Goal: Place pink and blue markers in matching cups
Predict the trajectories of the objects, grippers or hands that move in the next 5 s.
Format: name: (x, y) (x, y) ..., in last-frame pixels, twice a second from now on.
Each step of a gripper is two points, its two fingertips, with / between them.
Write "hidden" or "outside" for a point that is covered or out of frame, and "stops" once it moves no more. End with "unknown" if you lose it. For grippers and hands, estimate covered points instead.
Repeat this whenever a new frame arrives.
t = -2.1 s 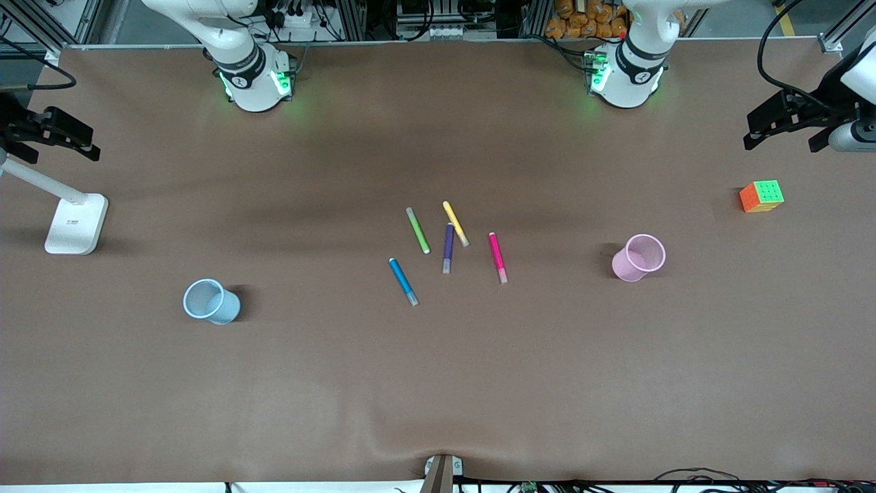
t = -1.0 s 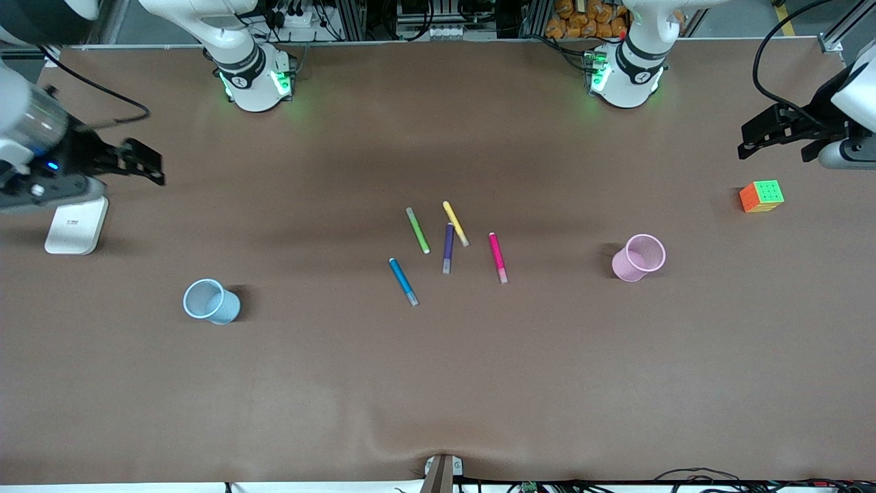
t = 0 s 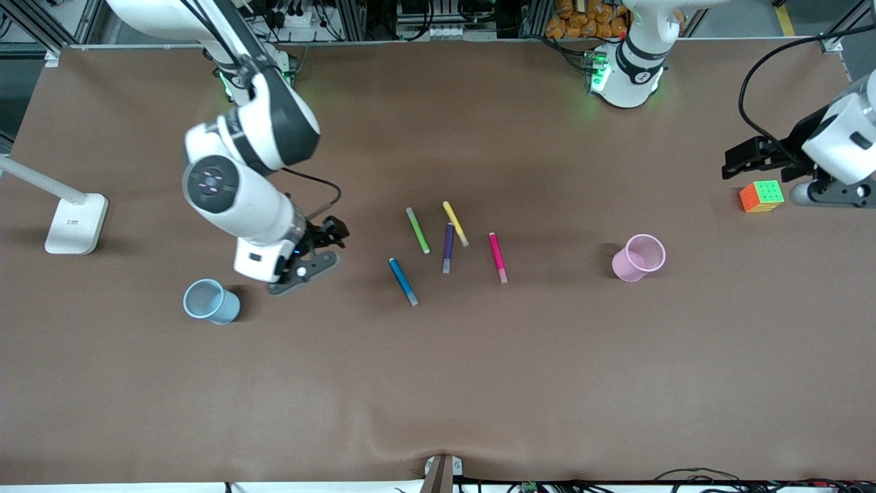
blue marker: (402, 281) (402, 281) (402, 281) (402, 281) (402, 281) (399, 284) (392, 291) (376, 300) hidden hidden hidden
robot's left gripper: (729, 178)/(785, 180) (692, 194)/(740, 198) (643, 203)/(688, 206) (603, 227)/(643, 230) (577, 239)/(615, 243) (542, 254)/(577, 251) (513, 268)/(543, 261) (487, 269)/(513, 262) (482, 273)/(505, 267) (486, 273)/(508, 268) (496, 270)/(504, 269)
robot's right gripper: (300, 265)/(339, 244) (358, 282)/(391, 260) (379, 295)/(410, 273) (386, 295)/(414, 276) (392, 294)/(412, 281) (396, 294)/(406, 287) (391, 301)/(396, 297) (345, 310)/(351, 306) (273, 302)/(279, 297) (218, 299)/(223, 292) (177, 303)/(182, 296)

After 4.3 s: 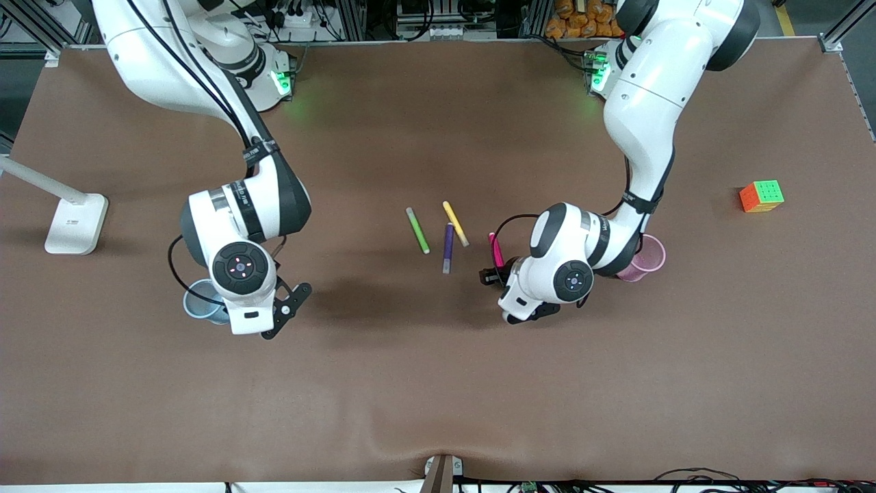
pink marker: (497, 257) (500, 258) (504, 258) (521, 257) (581, 249) (640, 242) (672, 233) (673, 235) (661, 245) (655, 252) (649, 258)
robot's left gripper: (485, 274)/(509, 269) (487, 272)/(506, 268) (497, 271)/(503, 270) (523, 277)/(530, 275) (615, 262)/(623, 260) (674, 255)/(683, 252) (679, 246)/(688, 243) (679, 249)/(688, 247) (663, 257)/(671, 256) (657, 263)/(664, 262) (656, 272)/(663, 271)
robot's right gripper: (250, 294)/(255, 288) (188, 303)/(192, 296) (179, 303)/(184, 296) (183, 303)/(187, 297) (190, 304)/(194, 297) (192, 306)/(198, 296) (192, 309)/(203, 293) (181, 313)/(195, 294) (147, 301)/(183, 264) (116, 266)/(166, 234) (98, 238)/(154, 218)

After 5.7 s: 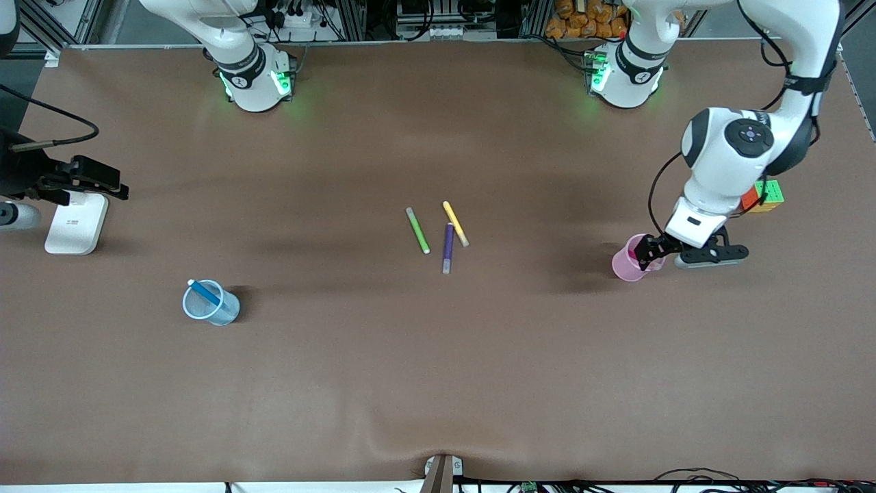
robot's left gripper: (646, 271)/(681, 267) (670, 258)/(717, 251) (697, 234)/(749, 224) (746, 204)/(803, 197) (782, 163)/(844, 159) (786, 145)/(847, 142) (782, 140)/(843, 138) (772, 136)/(833, 135) (773, 146)/(833, 145) (758, 154)/(816, 153) (760, 155)/(818, 153)
robot's right gripper: (71, 200)/(126, 194) (57, 201)/(113, 198) (31, 189)/(93, 187) (46, 184)/(107, 180) (48, 184)/(108, 180) (47, 184)/(108, 181) stops

